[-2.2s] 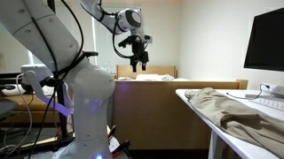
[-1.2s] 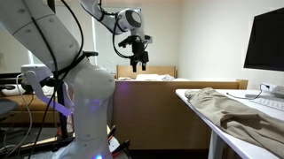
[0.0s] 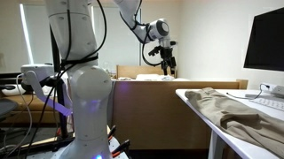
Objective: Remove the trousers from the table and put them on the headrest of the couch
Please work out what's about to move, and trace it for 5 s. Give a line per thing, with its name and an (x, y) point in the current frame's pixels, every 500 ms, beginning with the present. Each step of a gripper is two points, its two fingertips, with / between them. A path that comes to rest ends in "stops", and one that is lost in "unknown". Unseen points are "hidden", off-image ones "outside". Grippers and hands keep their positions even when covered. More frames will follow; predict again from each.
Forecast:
gripper: (173, 74)/(166, 75) (181, 72)/(177, 73) (184, 71)/(184, 73) (190, 74)/(191, 76) (192, 83)/(193, 85) (191, 87)/(193, 90) (189, 90)/(191, 93) (190, 89)/(192, 94) (191, 91)/(193, 95) (191, 96)/(191, 98) (192, 94)/(192, 95)

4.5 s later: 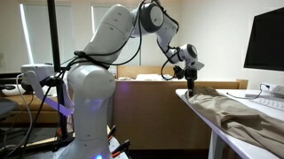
khaki trousers: (240, 119) (239, 118) (233, 116) (224, 114) (215, 110) (205, 105) (197, 101) (193, 100) (192, 100) (190, 99) (189, 100)
gripper: (191, 96)/(191, 97) (192, 94)/(193, 94) (188, 83)/(189, 83) (180, 72)/(181, 72) (178, 64)/(178, 64) (165, 54)/(165, 54) (155, 51)/(155, 51) (154, 51)/(154, 51) (154, 51)/(154, 51) (151, 54)/(150, 55) (153, 58)/(152, 58)

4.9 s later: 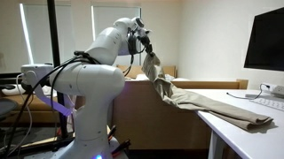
khaki trousers: (189, 99) (189, 100) (189, 100) (188, 99) (177, 92) (174, 90) (170, 90) (168, 90) (167, 89) (159, 98) (154, 97)
gripper: (152, 57)/(152, 57) (154, 59)/(153, 59) (155, 59)/(154, 59) (154, 57)/(154, 58) (154, 48)/(153, 48) (152, 50)/(151, 50) (142, 54)/(142, 53) (141, 55)/(140, 55) (142, 57)/(139, 55) (143, 58)/(138, 53) (148, 56)/(142, 53)

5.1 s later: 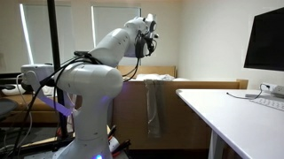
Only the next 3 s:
gripper: (149, 56)/(143, 53) (158, 52)/(152, 51) (157, 45)/(153, 46) (151, 36)/(149, 39) (146, 24)/(145, 29) (142, 15)/(142, 21) (142, 13)/(141, 20)

